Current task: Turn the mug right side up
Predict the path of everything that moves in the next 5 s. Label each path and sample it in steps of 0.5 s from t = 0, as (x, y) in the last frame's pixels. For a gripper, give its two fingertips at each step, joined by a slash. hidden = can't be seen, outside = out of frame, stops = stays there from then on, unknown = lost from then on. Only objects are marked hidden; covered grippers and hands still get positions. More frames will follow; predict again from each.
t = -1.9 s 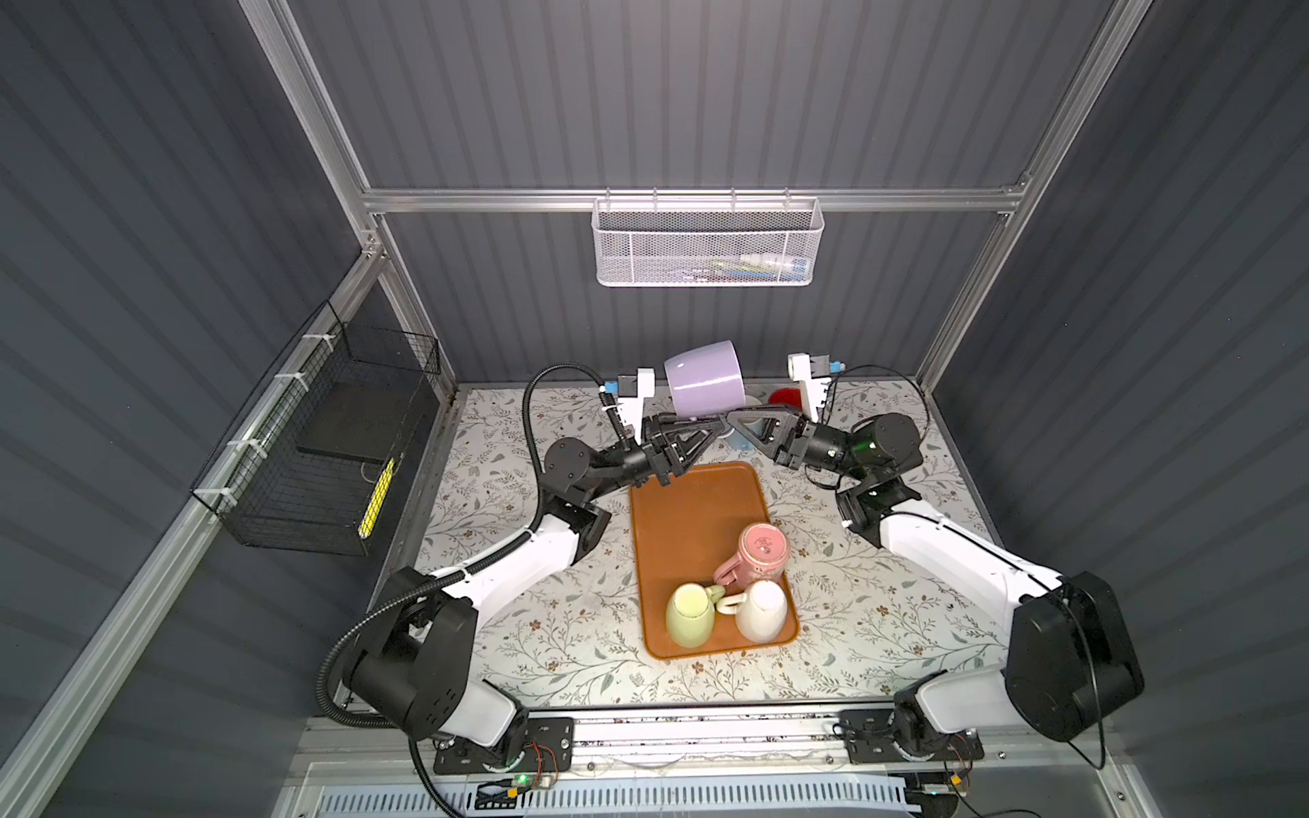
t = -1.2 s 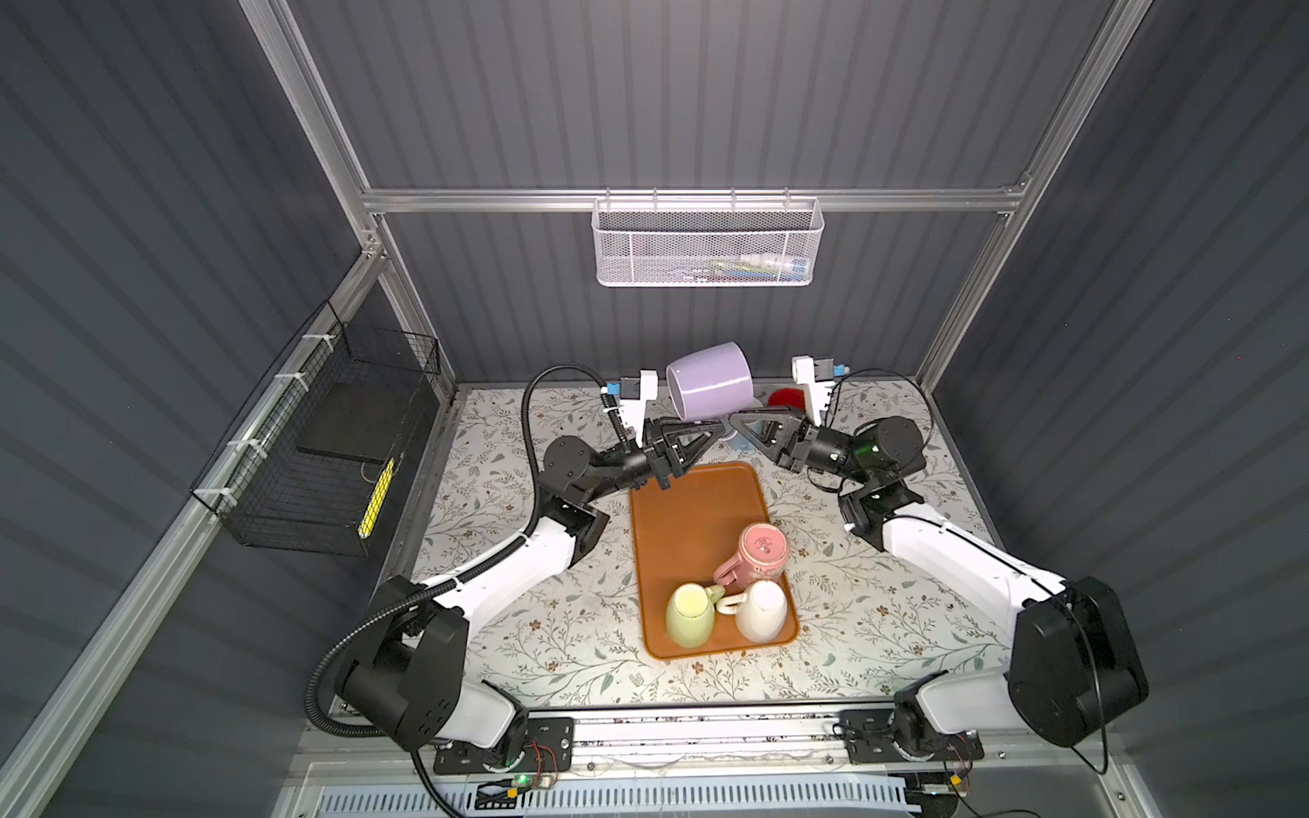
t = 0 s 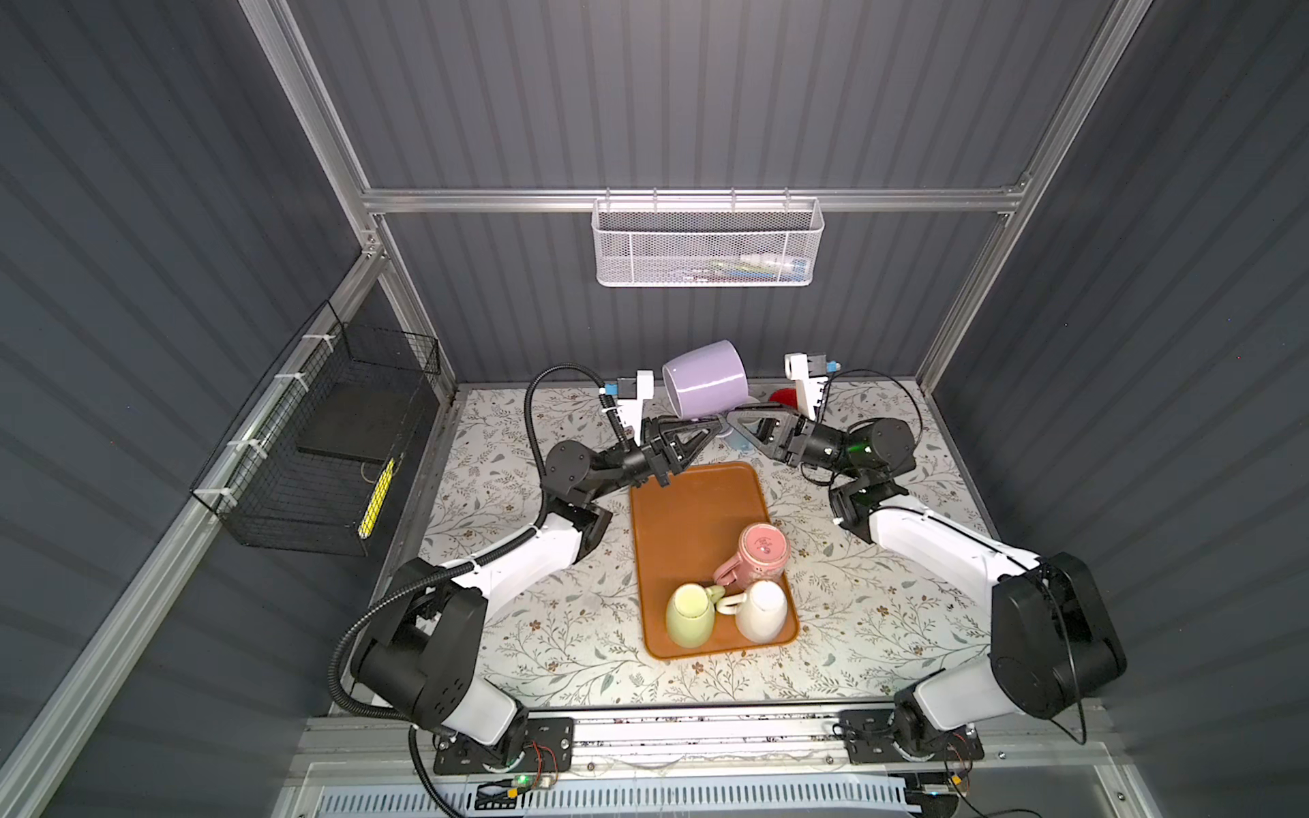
purple mug: (706, 380) (706, 380) (708, 378) (706, 381) (704, 384) (702, 391) (704, 405) (702, 414) (695, 418) (697, 423) (701, 427)
robot's left gripper: (719, 421)/(720, 425) (721, 420)/(722, 424) (726, 419)/(726, 422) (726, 418)/(730, 430) (708, 430)/(729, 454) (635, 449)/(681, 452) (578, 494)/(628, 485) (566, 528)/(617, 517) (566, 543)/(616, 532) stops
robot's right gripper: (726, 418)/(722, 413) (725, 417)/(722, 413) (725, 415)/(723, 412) (725, 413)/(723, 411) (726, 415)/(725, 413) (724, 420)/(727, 419) (709, 425)/(715, 425) (697, 424)/(705, 424) (694, 433)/(702, 432) stops

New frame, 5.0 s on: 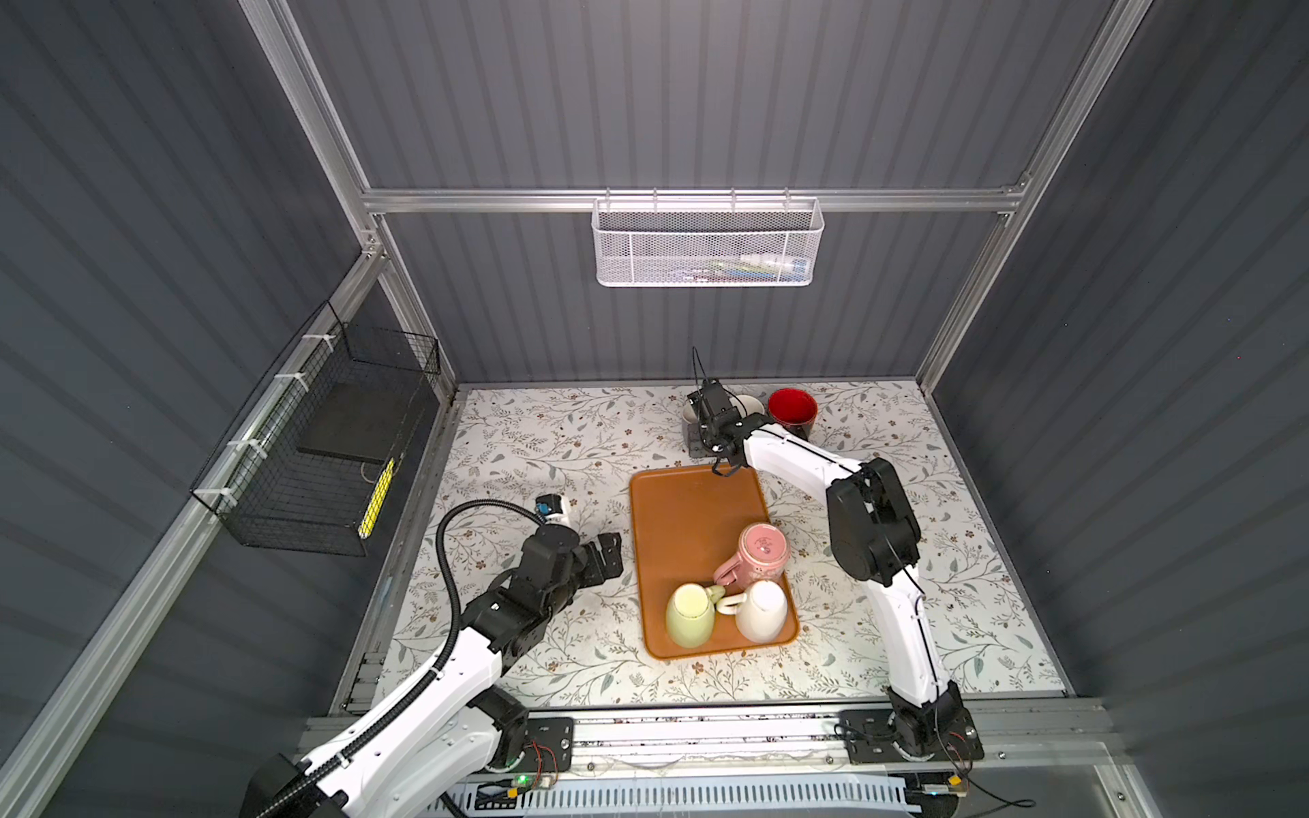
light green mug: (691, 613) (691, 613) (691, 613) (691, 613) (691, 613) (691, 613) (694, 608) (695, 590) (693, 578) (691, 577) (681, 562)
robot's left gripper: (570, 548)/(619, 538) (571, 549)/(620, 539) (572, 552)/(621, 543) (585, 574)/(635, 573) (599, 606)/(648, 615) (619, 623)/(669, 642) (642, 615)/(691, 634) (636, 603)/(688, 615) (638, 592)/(691, 601) (655, 588)/(708, 599) (634, 580)/(686, 583)
robot's right gripper: (700, 437)/(708, 437) (699, 439)/(708, 438) (695, 434)/(716, 433) (697, 432)/(727, 430) (712, 434)/(746, 428) (722, 441)/(757, 434) (739, 456)/(774, 450) (747, 469)/(783, 463) (752, 472)/(788, 466) stops

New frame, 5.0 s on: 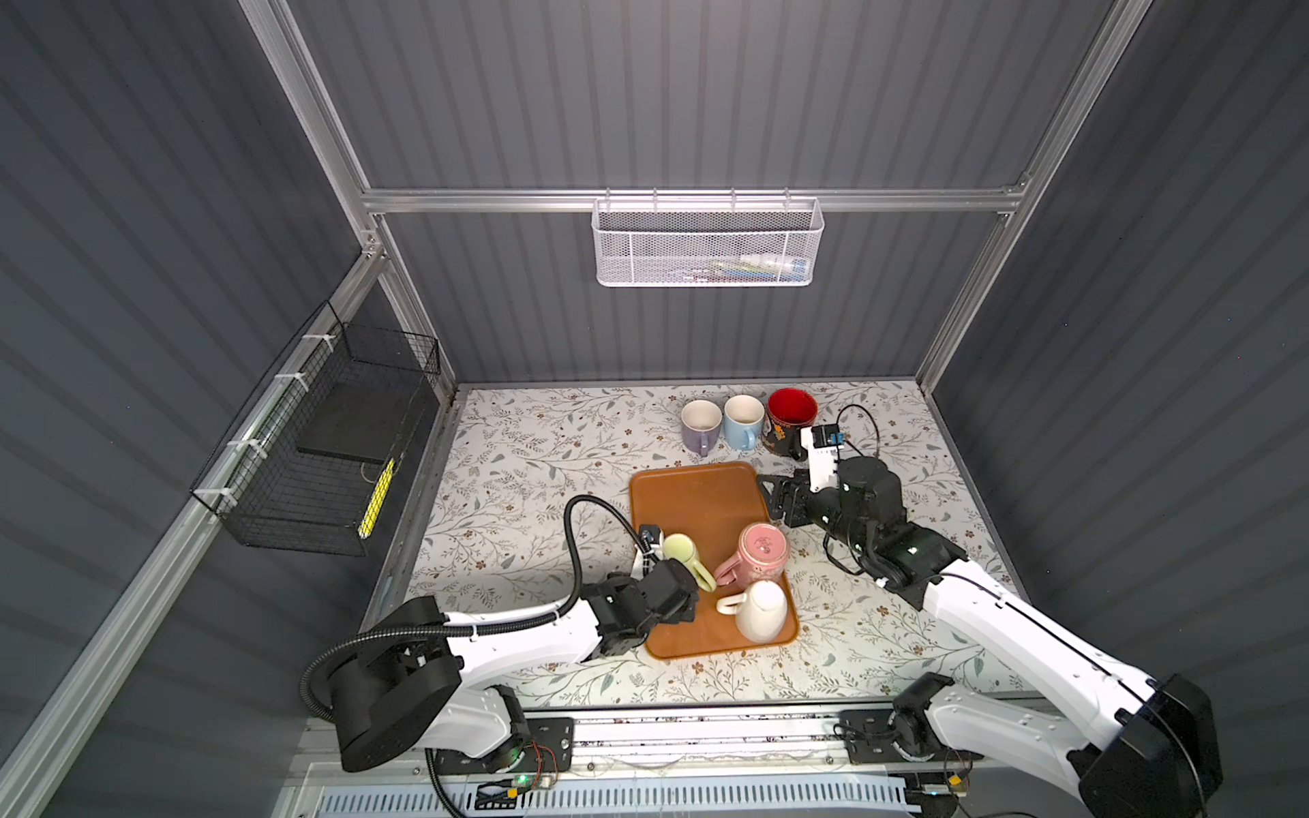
light green mug: (681, 562) (664, 539) (661, 532) (659, 532) (659, 532) (659, 532) (659, 532) hidden hidden hidden hidden
robot's left gripper: (634, 580)/(686, 583) (615, 560)/(666, 556) (606, 553)/(658, 551) (637, 547)/(690, 552) (637, 548)/(689, 553) (631, 550)/(681, 554) (620, 559)/(662, 562) (630, 563)/(668, 567) (643, 561)/(674, 563) (645, 557)/(668, 559) (653, 556)/(662, 557)
robot's right gripper: (758, 478)/(793, 473) (758, 480)/(794, 474) (760, 483)/(796, 477) (771, 490)/(808, 486) (782, 505)/(820, 503) (781, 507)/(819, 504) (778, 508)/(815, 505) stops

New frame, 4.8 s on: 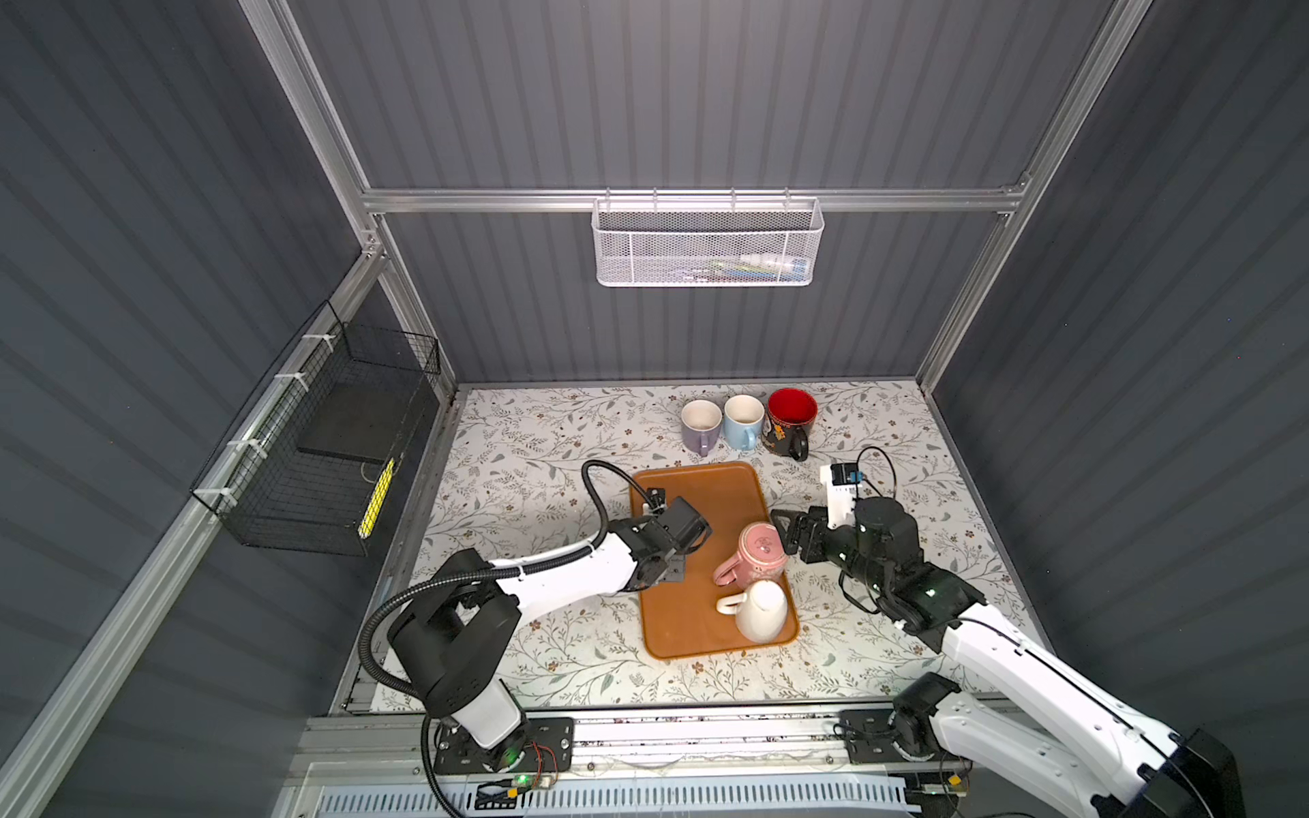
light green mug: hidden hidden hidden (669, 512) (668, 489) (686, 459) (704, 429) (705, 413) (701, 399) (700, 388) (713, 388)
robot's left gripper: (648, 557)/(664, 558) (655, 557)/(662, 557) (656, 556)/(664, 556) (660, 538)/(668, 539) (661, 515)/(668, 516) (683, 486)/(690, 487) (701, 456)/(706, 457) (711, 440)/(716, 441) (713, 433)/(717, 434) (703, 420)/(707, 421) (716, 420)/(719, 421)
robot's right gripper: (773, 513)/(809, 510) (772, 512)/(808, 509) (770, 512)/(807, 508) (771, 511)/(806, 508) (760, 513)/(788, 505) (747, 513)/(761, 500) (744, 500)/(746, 488) (738, 468)/(737, 461) (736, 452)/(732, 442) (743, 451)/(740, 444) (732, 430)/(726, 426)

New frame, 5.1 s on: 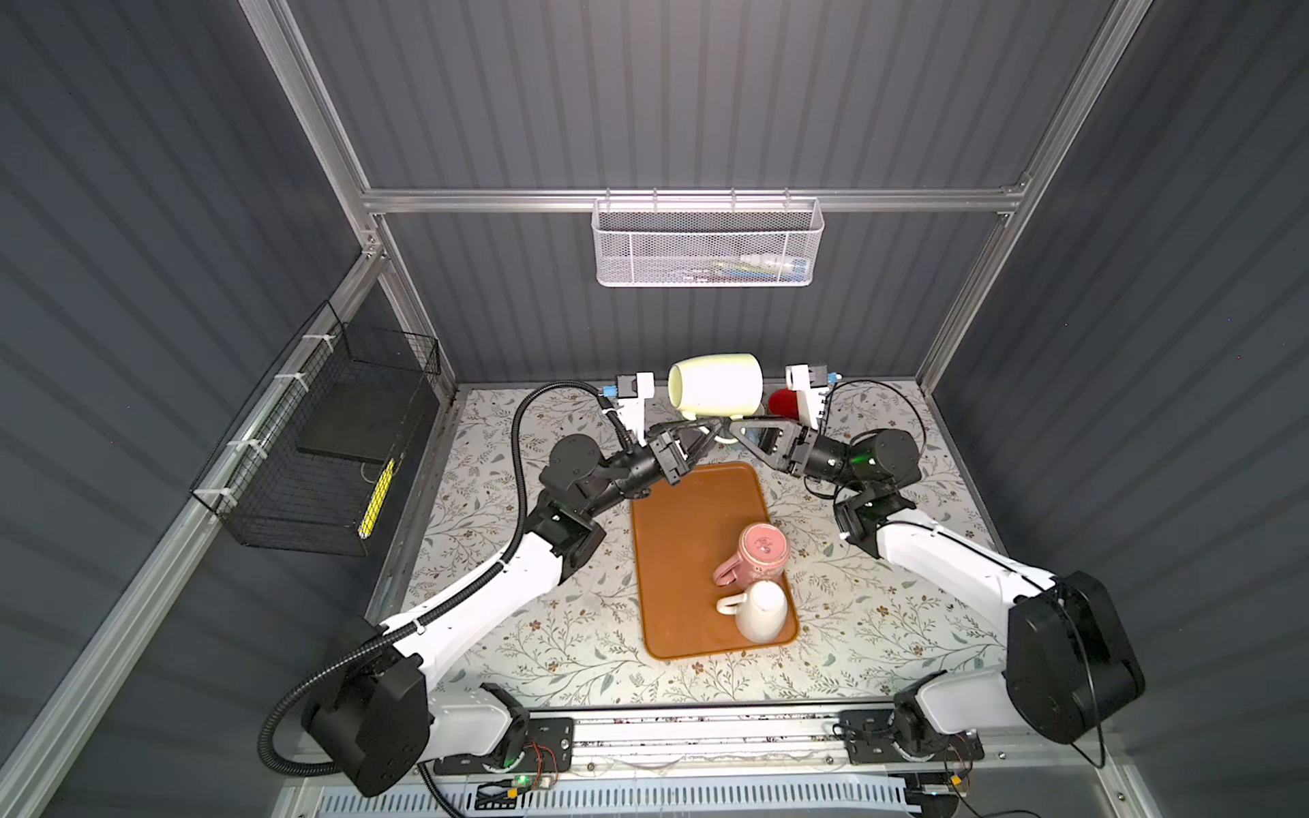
light green mug: (716, 389) (718, 382) (718, 382) (717, 393) (710, 403) (680, 406) (660, 412) (652, 416) (656, 420) stops
robot's left gripper: (716, 419)/(719, 420) (718, 415)/(721, 416) (717, 413)/(719, 414) (691, 417)/(703, 421) (644, 428)/(677, 441) (600, 477)/(644, 483) (589, 522)/(636, 524) (588, 543)/(633, 544) (587, 553)/(631, 553) stops
robot's right gripper: (729, 428)/(724, 425) (726, 423)/(722, 421) (725, 421)/(723, 420) (727, 430)/(725, 429) (722, 443)/(723, 443) (686, 434)/(692, 434) (663, 433)/(670, 432) (656, 437)/(663, 435) (664, 439)/(670, 437) stops

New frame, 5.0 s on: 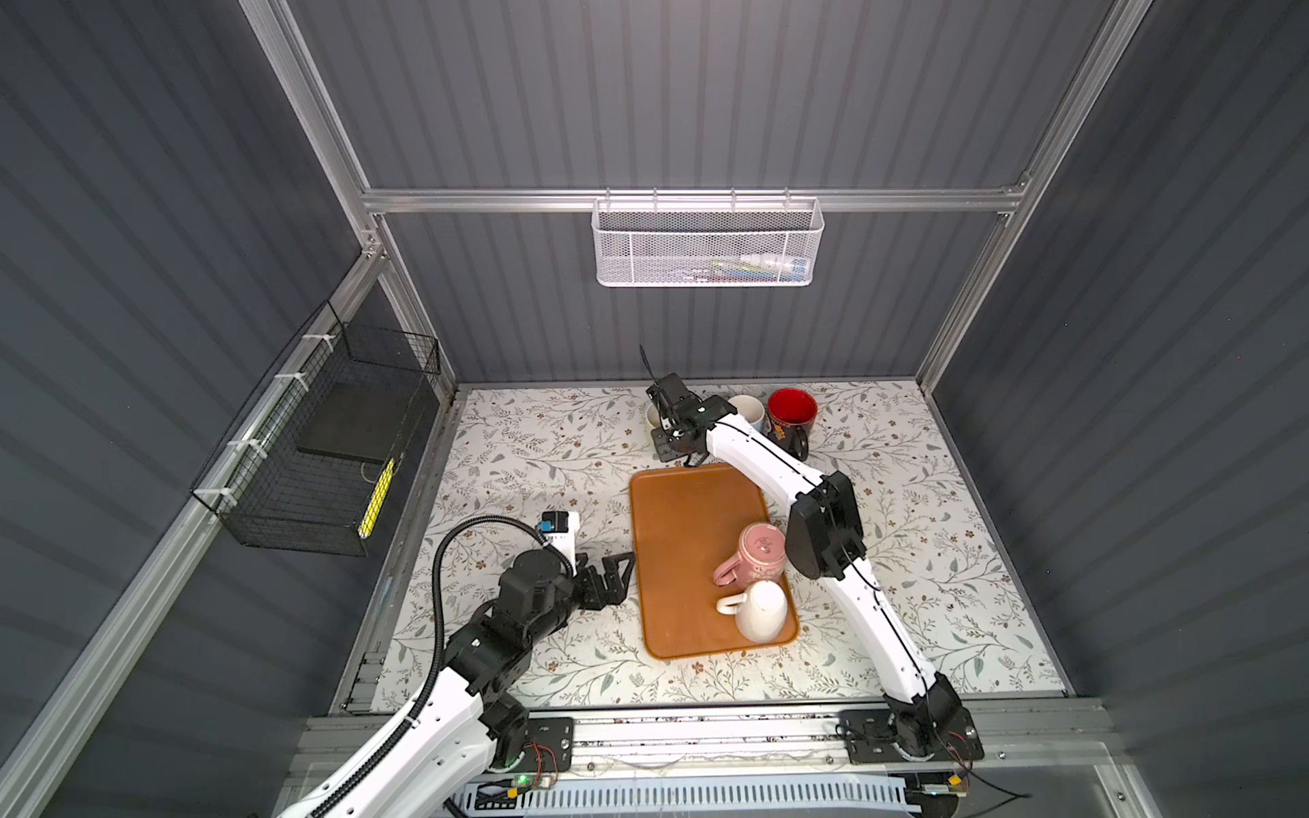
robot's left gripper: (588, 556)/(633, 556) (588, 556)/(633, 556) (596, 552)/(641, 553) (611, 532)/(657, 538) (626, 512)/(666, 526) (661, 524)/(688, 546) (684, 522)/(712, 553) (705, 542)/(726, 576) (716, 539)/(736, 571) (728, 549)/(741, 572) (731, 557)/(739, 569)
robot's right gripper: (668, 444)/(674, 442) (660, 439)/(675, 434) (653, 434)/(682, 424) (669, 436)/(702, 424) (732, 470)/(768, 460) (773, 492)/(809, 487) (792, 498)/(821, 507) (803, 491)/(824, 505) (806, 490)/(825, 505) stops

